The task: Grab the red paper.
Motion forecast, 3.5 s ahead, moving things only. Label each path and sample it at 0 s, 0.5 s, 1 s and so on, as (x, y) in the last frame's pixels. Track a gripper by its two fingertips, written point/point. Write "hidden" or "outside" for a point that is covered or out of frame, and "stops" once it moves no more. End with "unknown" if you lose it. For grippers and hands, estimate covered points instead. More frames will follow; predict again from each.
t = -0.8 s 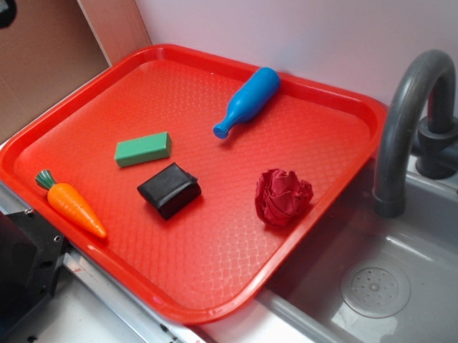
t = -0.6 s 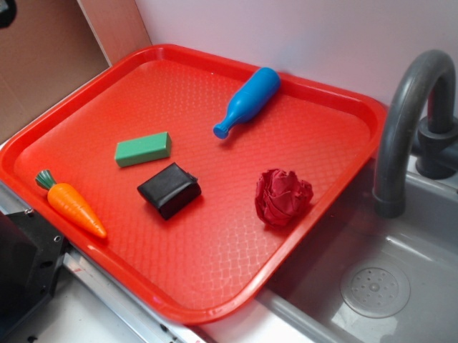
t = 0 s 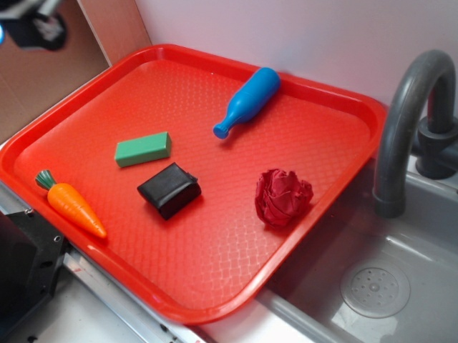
crumpled red paper: (283, 197) (283, 197) (283, 197) (283, 197) (287, 199) (292, 200) (232, 139) (155, 63)
robot's right gripper: outside/(45, 52) (107, 96)/(157, 98) (203, 145)/(253, 152) (252, 183)/(305, 198) (270, 201)/(324, 220) (281, 202)/(318, 214) (235, 147)/(267, 151) (147, 76)/(177, 75)

